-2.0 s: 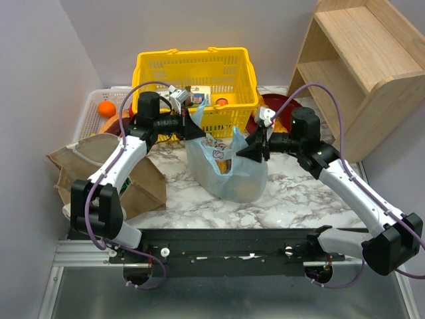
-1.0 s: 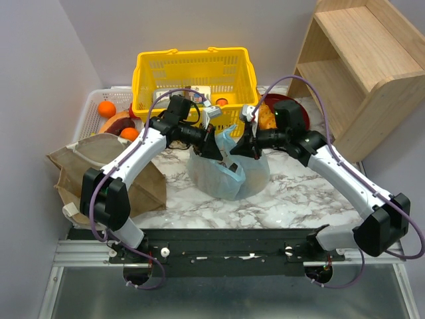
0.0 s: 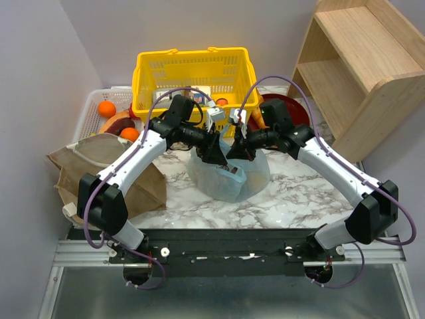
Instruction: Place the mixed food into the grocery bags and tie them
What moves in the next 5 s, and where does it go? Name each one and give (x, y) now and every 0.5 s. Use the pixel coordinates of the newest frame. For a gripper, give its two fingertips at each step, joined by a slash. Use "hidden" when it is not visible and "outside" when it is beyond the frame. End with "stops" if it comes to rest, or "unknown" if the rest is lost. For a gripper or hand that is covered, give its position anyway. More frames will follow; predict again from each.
robot's left gripper: (224, 155)/(227, 162) (226, 158)/(226, 158) (226, 162)/(226, 162) (229, 165)/(229, 165) (230, 166)/(230, 166) (220, 153)/(227, 170) (219, 133)/(227, 157) (230, 134)/(237, 156) (232, 143)/(237, 155) (228, 141)/(228, 141) (226, 141)/(226, 141)
robot's right gripper: (226, 157)/(226, 157) (227, 157)/(228, 156) (236, 146)/(241, 130) (228, 137)/(233, 131) (225, 136)/(225, 136) (225, 135)/(225, 135) (225, 135)/(225, 135) (225, 135)/(225, 135) (225, 135)/(225, 135) (231, 134)/(231, 134) (236, 141)/(236, 141)

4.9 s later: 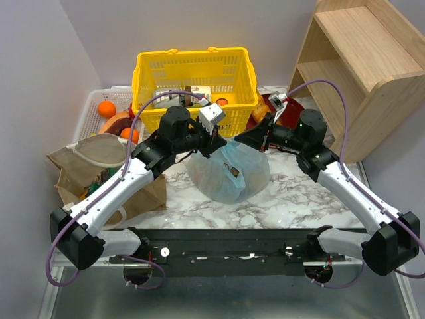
robot's left gripper: (226, 141)/(226, 141) (226, 142)/(226, 142) (226, 143)/(226, 143) (221, 139)/(231, 150) (225, 149)/(233, 157) (229, 158)/(229, 158) (228, 162)/(228, 162) (223, 156)/(223, 156) stops
robot's right gripper: (235, 138)/(235, 138) (229, 152)/(229, 152) (223, 164)/(223, 164) (224, 165)/(224, 165) (224, 165)/(224, 165) (224, 174)/(232, 159) (237, 151)/(246, 130) (241, 173)/(249, 151) (227, 166)/(236, 144) (222, 160)/(233, 139) (225, 151)/(225, 151)

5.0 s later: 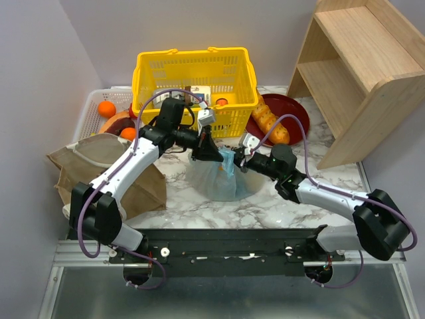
light blue plastic grocery bag: (226, 173) (235, 175) (239, 183) (240, 185) (240, 185) (239, 185) (236, 182) stops
robot's right gripper: (224, 152)/(224, 152) (239, 150)/(239, 150) (244, 166)/(247, 161) (237, 174)/(245, 151) (224, 172)/(227, 152) (222, 167)/(224, 156) (220, 154)/(220, 154) (221, 152)/(229, 144) (221, 159)/(232, 147) (224, 155)/(225, 154) (224, 167)/(236, 149)

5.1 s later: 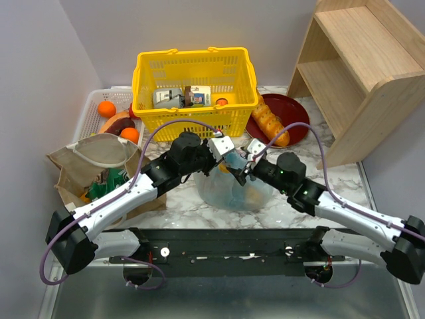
light blue plastic grocery bag: (234, 181) (234, 181) (234, 181) (234, 179) (234, 176) (242, 181) (244, 187) (242, 184) stops
robot's left gripper: (224, 158)/(224, 158) (222, 157)/(222, 157) (219, 157)/(219, 157) (218, 157)/(218, 157) (218, 156)/(218, 156) (222, 151)/(222, 151) (232, 164)/(232, 164) (231, 159)/(231, 159) (235, 162)/(235, 162) stops
robot's right gripper: (227, 166)/(241, 147) (240, 158)/(250, 144) (233, 145)/(238, 129) (228, 173)/(235, 154) (236, 155)/(237, 155) (244, 163)/(244, 163) (244, 179)/(257, 169) (248, 166)/(261, 162) (243, 170)/(246, 176) (239, 172)/(239, 172) (232, 167)/(232, 167)

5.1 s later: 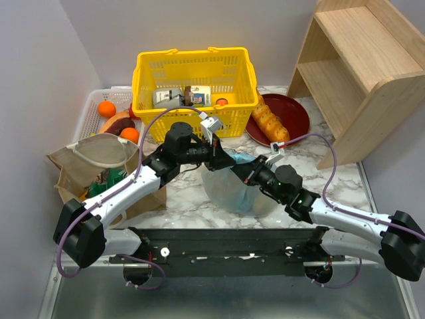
light blue plastic grocery bag: (240, 183) (237, 180) (235, 179) (235, 177) (232, 173) (229, 170) stops
robot's left gripper: (236, 162)/(236, 162) (235, 160)/(235, 160) (231, 157)/(231, 157) (228, 157)/(228, 157) (228, 158)/(228, 158) (224, 154)/(224, 154) (219, 153)/(219, 153) (217, 152)/(217, 153) (217, 148)/(223, 151) (223, 155)/(223, 155) (225, 152)/(225, 152)
robot's right gripper: (232, 165)/(232, 165) (233, 156)/(233, 156) (228, 161)/(228, 161) (225, 159)/(225, 159) (225, 150)/(225, 150) (224, 151)/(224, 151) (214, 160)/(214, 160) (214, 163)/(214, 163) (214, 165)/(214, 165) (214, 166)/(215, 166) (244, 152)/(260, 144)

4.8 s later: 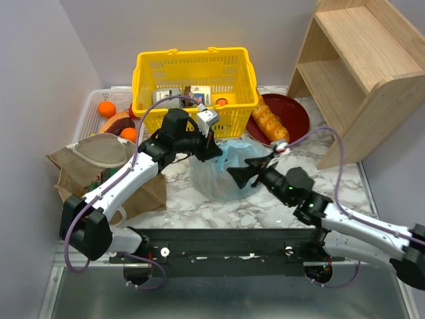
light blue plastic grocery bag: (229, 170) (228, 172) (227, 187) (226, 189) (226, 195) (225, 193) (224, 195) (223, 195) stops
robot's left gripper: (223, 152)/(223, 152) (228, 157)/(228, 157) (227, 162)/(227, 162) (228, 157)/(228, 157) (226, 163)/(226, 163) (221, 161)/(221, 161) (217, 158)/(217, 158) (214, 161)/(214, 161) (215, 160)/(215, 160) (215, 160)/(215, 160) (190, 129)/(212, 141)
robot's right gripper: (228, 167)/(244, 159) (242, 124)/(252, 115) (225, 159)/(225, 155) (220, 179)/(219, 176) (221, 185)/(221, 183) (217, 181)/(216, 180) (212, 184)/(212, 183) (209, 182)/(209, 179) (206, 182)/(205, 176) (205, 177)/(205, 177) (209, 174)/(209, 174)

